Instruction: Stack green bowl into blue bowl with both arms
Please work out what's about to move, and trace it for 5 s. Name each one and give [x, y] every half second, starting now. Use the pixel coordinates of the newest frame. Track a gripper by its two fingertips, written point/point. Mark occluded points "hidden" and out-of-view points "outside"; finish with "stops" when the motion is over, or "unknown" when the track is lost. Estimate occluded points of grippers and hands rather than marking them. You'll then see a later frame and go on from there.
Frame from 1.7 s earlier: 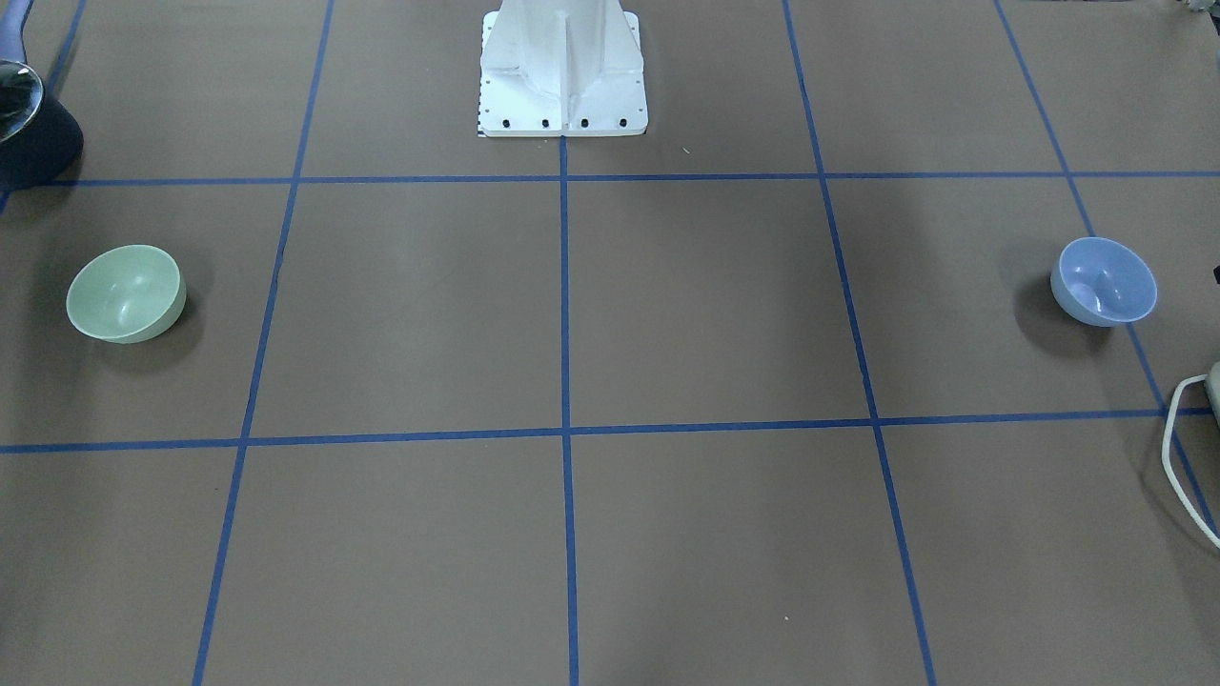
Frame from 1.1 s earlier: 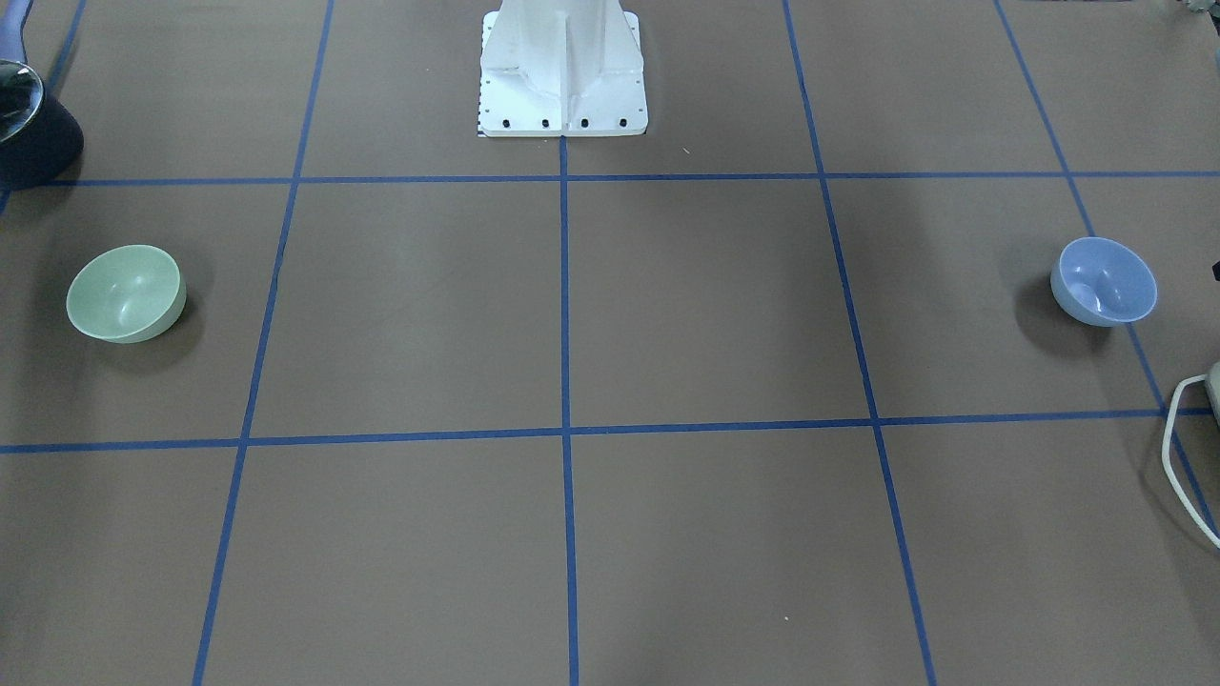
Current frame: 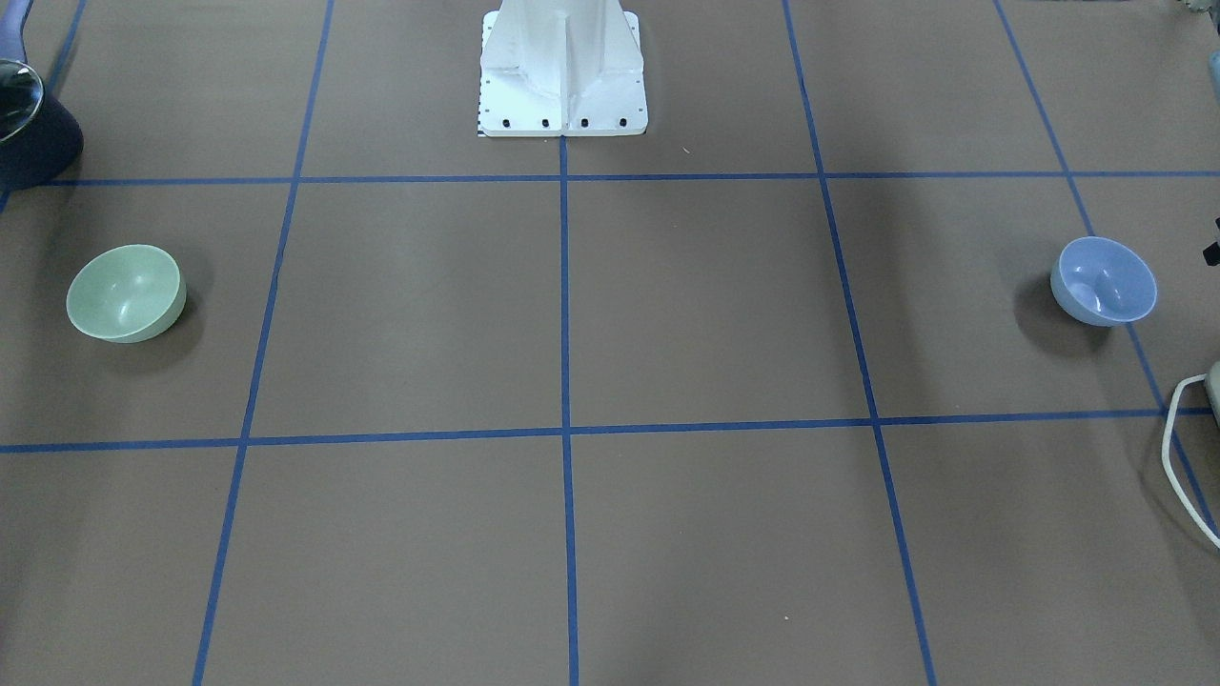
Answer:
blue bowl: [1104, 282] [1104, 282] [1104, 282] [1104, 282] [1104, 282] [1104, 282] [1104, 282] [1101, 285] [1093, 292] [1084, 300] [954, 304]
robot's left gripper: outside/[1210, 262] outside/[1208, 267] outside/[1198, 270] outside/[1173, 284] [1203, 302]/[1142, 293] [1188, 304]/[1128, 294] [1178, 305]/[1120, 295] [1159, 306]/[1124, 300] [1140, 306]/[1137, 305] [1115, 315]/[1111, 315] [1000, 320]/[997, 319]

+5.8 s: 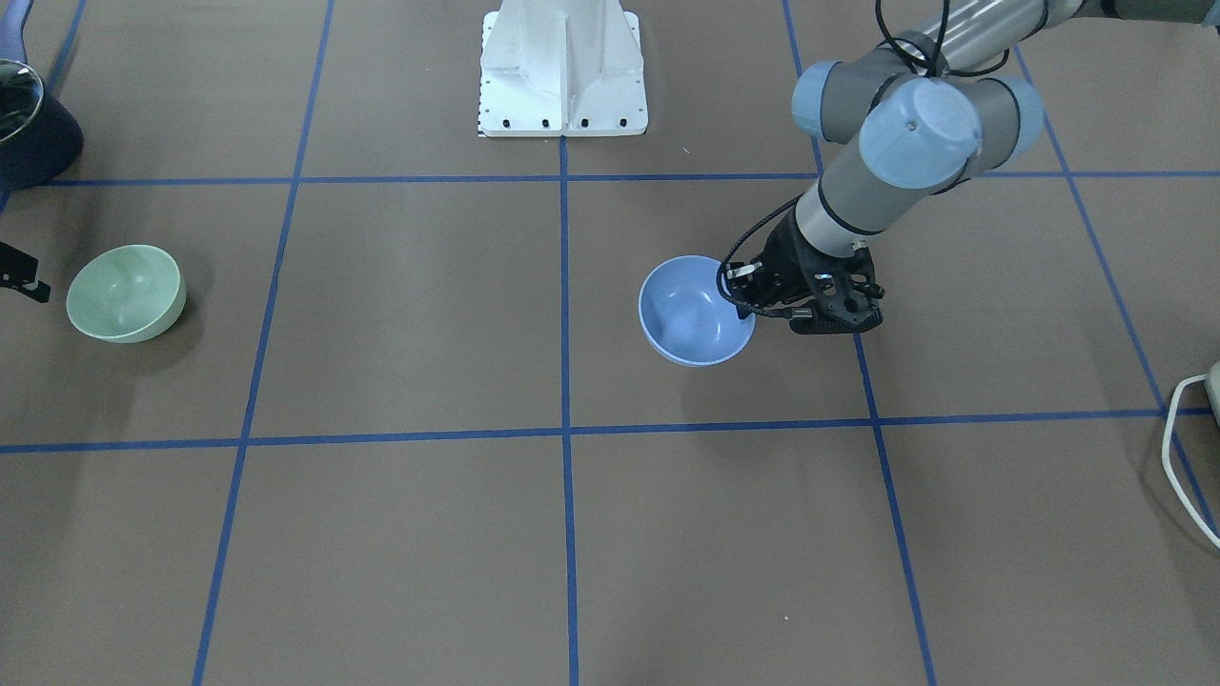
blue bowl: [696, 311] [656, 307] [617, 304] [578, 301] [568, 293] stops
green bowl: [126, 293] [126, 293] [126, 293] [126, 293] [126, 293] [126, 293] [131, 297] [141, 303] [152, 310] [262, 308] [378, 306]
robot's left gripper: [746, 310]/[743, 310] [686, 309]/[683, 309] [654, 305]/[650, 305] [625, 296]/[621, 296] [617, 288]/[613, 288] [621, 287]/[599, 286] [649, 279]/[587, 275] [657, 283]/[594, 278] [738, 299]/[673, 292] [916, 321]/[849, 307] [1093, 324]/[1020, 306]
robot's right gripper: [46, 296]/outside [71, 293]/[1, 308] [87, 296]/[17, 313] [97, 296]/[28, 314] [100, 296]/[31, 314] [100, 296]/[31, 314] [96, 300]/[44, 314] [78, 309]/[73, 310] [102, 319]/[99, 320] [186, 343]/[183, 344] [346, 325]/[343, 325]

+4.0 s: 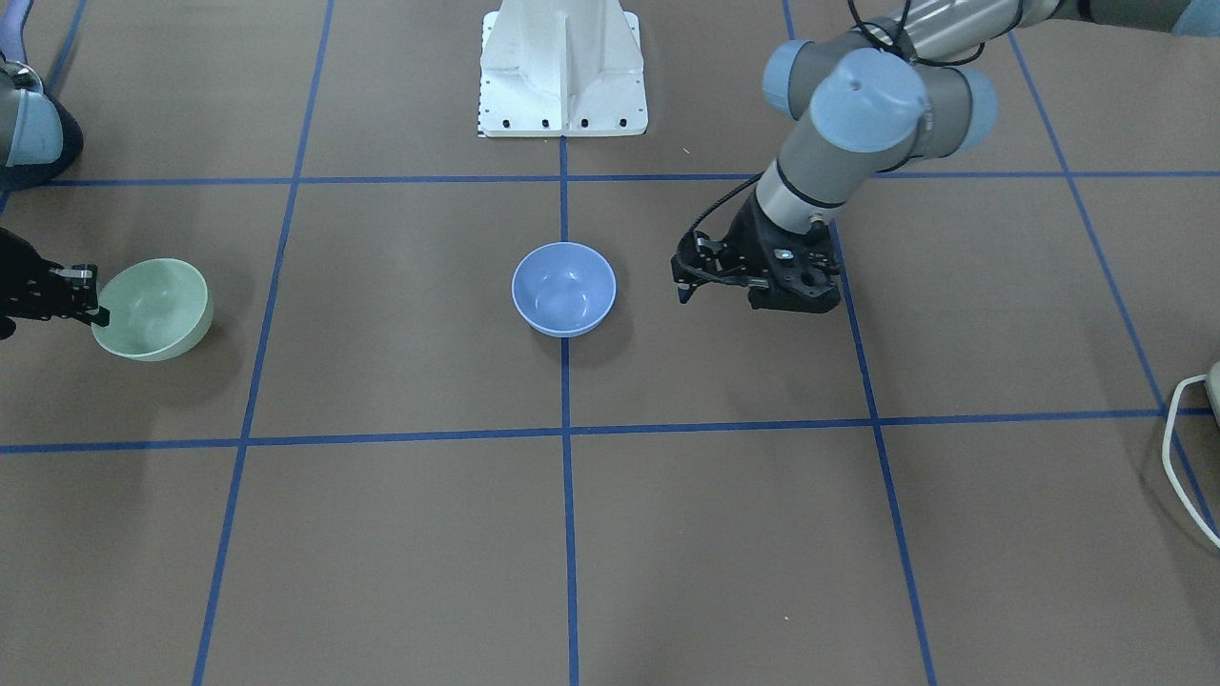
green bowl: [152, 311] [268, 308] [384, 306] [466, 291] [514, 262] [540, 254] [547, 261] [555, 269] [558, 273] stops
robot's left gripper: [747, 300]/[681, 293] [927, 322]/[859, 308] [1099, 324]/[1026, 305] [1182, 317]/[1107, 297] outside/[1154, 289] stops
robot's right gripper: [106, 320]/[103, 321] [193, 343]/[190, 344] [353, 323]/[350, 323] [438, 276]/[435, 276] [477, 258]/[474, 259] [498, 248]/[495, 248] [516, 253]/[513, 254] [508, 268]/[505, 269] [513, 285]/[510, 285] stops

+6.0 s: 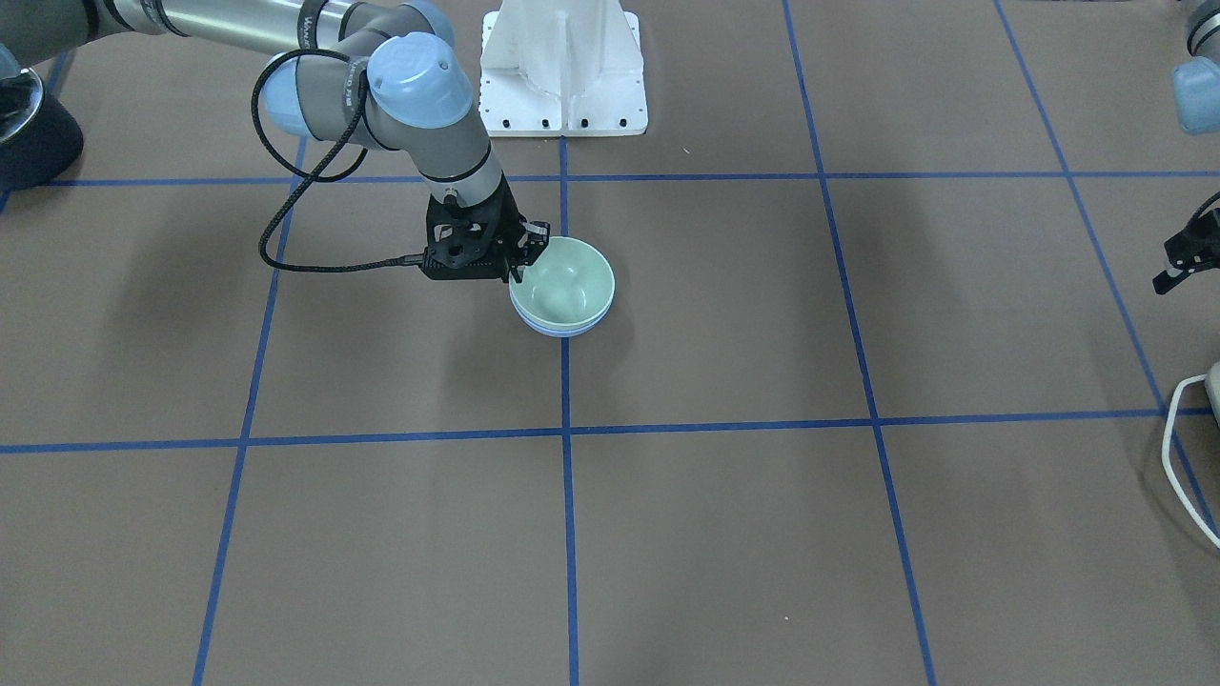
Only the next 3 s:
robot's left gripper: outside/[1159, 290] outside/[1157, 288] outside/[1159, 288] outside/[1163, 282] outside/[1173, 279] outside/[1203, 278] outside
robot's right gripper: [516, 279]/[510, 279] [536, 282]/[489, 285] [465, 333]/[392, 344] [289, 381]/[208, 393] [115, 389]/[30, 400] [44, 394]/outside outside

